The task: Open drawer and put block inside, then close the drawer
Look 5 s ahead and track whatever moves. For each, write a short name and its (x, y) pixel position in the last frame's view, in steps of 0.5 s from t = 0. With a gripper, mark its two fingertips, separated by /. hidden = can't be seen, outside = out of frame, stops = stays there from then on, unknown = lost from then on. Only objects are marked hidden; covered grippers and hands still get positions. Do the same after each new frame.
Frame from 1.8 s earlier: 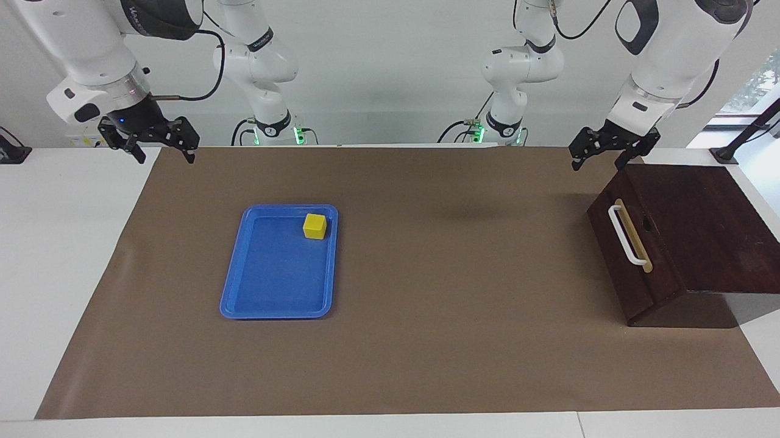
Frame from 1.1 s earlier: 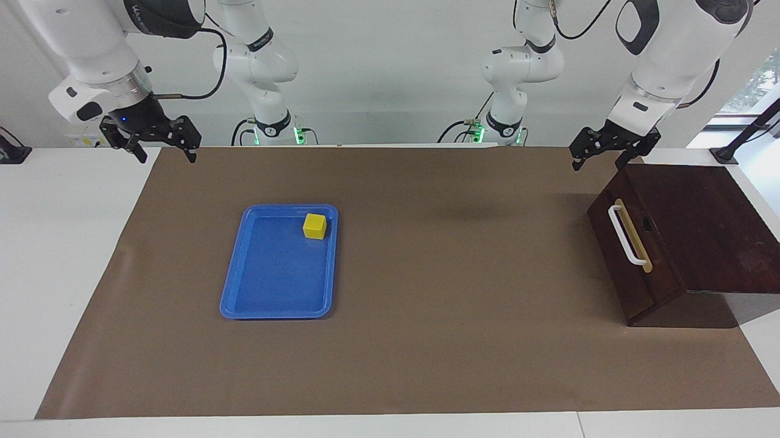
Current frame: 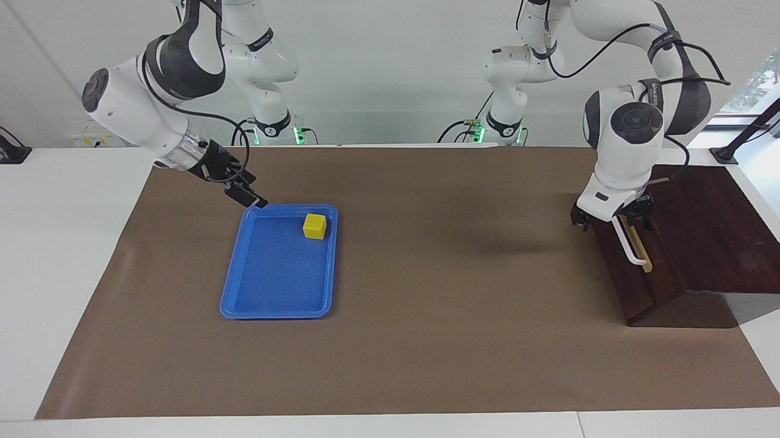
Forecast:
yellow block: (314, 226) (314, 226) (314, 226) (314, 226) (314, 226) (314, 226) (315, 226) (316, 226) (323, 223) (360, 205) (414, 199)
wooden drawer with white handle: (656, 240) (656, 240) (656, 240) (652, 240) (633, 240) (620, 240) stops
robot's left gripper: (586, 229)/(628, 223) (592, 239)/(632, 233) (586, 240)/(625, 236) (583, 241)/(622, 237) (558, 241)/(597, 240) (541, 240)/(579, 241) (534, 239)/(572, 241) (535, 234)/(576, 234) (533, 228)/(572, 222) (524, 229)/(545, 207) (534, 239)/(532, 208)
robot's right gripper: (256, 182)/(266, 205) (289, 202)/(288, 228) (300, 202)/(301, 227) (303, 207)/(304, 233) (308, 209)/(309, 234) (309, 212)/(311, 237) (310, 213)/(311, 236) (313, 219)/(313, 234) (314, 217)/(314, 233) (354, 191)/(353, 211) (419, 189)/(419, 208)

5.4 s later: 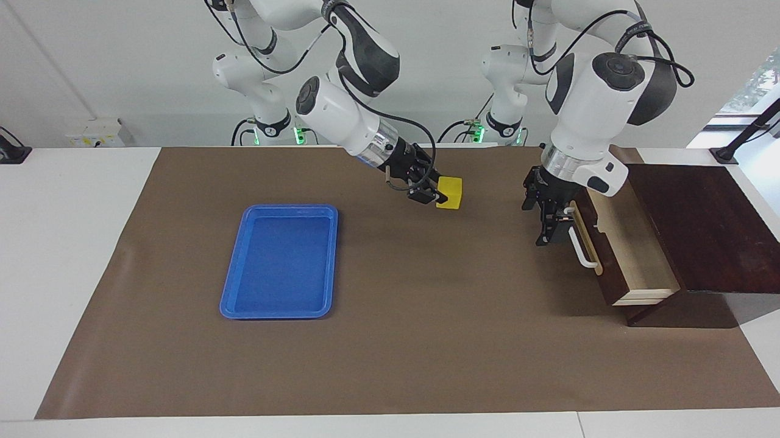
yellow block: (448, 192) (452, 190) (455, 189) (452, 189) (450, 189) (450, 189) (453, 190) (457, 193) (463, 195) (542, 208) (615, 211)
robot's left gripper: (542, 243)/(528, 210) (534, 239)/(517, 207) (497, 228)/(484, 195) (478, 216)/(469, 184) (460, 205)/(453, 173) (457, 203)/(451, 176) (458, 201)/(454, 181) (463, 204)/(459, 185) (467, 206)/(463, 186) (550, 220)/(545, 199) (626, 221)/(621, 202)
robot's right gripper: (443, 182)/(445, 200) (447, 179)/(449, 196) (448, 178)/(450, 196) (446, 178)/(448, 196) (445, 179)/(447, 196) (445, 178)/(447, 196) (446, 178)/(447, 196) (444, 171)/(446, 199) (424, 169)/(425, 202) (365, 173)/(363, 207) (278, 167)/(290, 190)

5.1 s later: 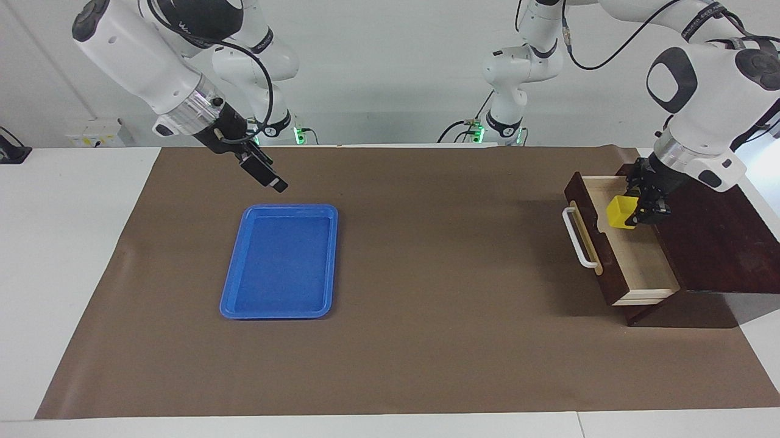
yellow block: (623, 212) (628, 228) (618, 232) (614, 231) (614, 231) (616, 232) (617, 232) (618, 231) (639, 232) hidden hidden
wooden drawer with white handle: (617, 240) (617, 240) (617, 240) (617, 240) (617, 240) (617, 240) (617, 240) (617, 240) (636, 240) (650, 240) (654, 240)
robot's left gripper: (631, 223)/(625, 204) (636, 239)/(630, 220) (623, 242)/(618, 224) (619, 243)/(614, 225) (624, 243)/(615, 213) (610, 230)/(600, 198) (587, 238)/(580, 206) (592, 245)/(584, 214) (617, 244)/(607, 213) (637, 242)/(626, 211) (644, 242)/(633, 211)
robot's right gripper: (270, 166)/(284, 188) (200, 160)/(234, 167) (165, 148)/(209, 150) (160, 140)/(205, 141) (157, 144)/(202, 145) (154, 144)/(200, 145) (153, 145)/(199, 146) (154, 145)/(200, 146) (154, 145)/(200, 146) (158, 155)/(203, 156) (161, 155)/(205, 156)

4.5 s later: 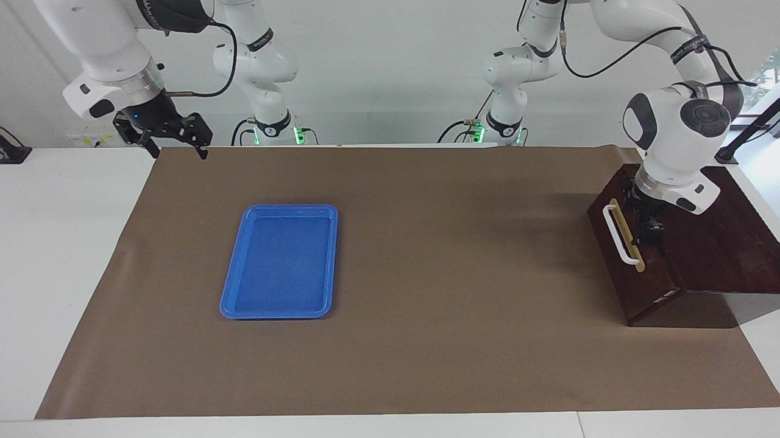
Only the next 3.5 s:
robot's left gripper: (637, 242)/(626, 211) (644, 242)/(633, 211) (645, 242)/(635, 212) (612, 230)/(619, 202) (594, 184)/(621, 168) (573, 166)/(610, 158) (568, 163)/(604, 154) (565, 172)/(603, 165)

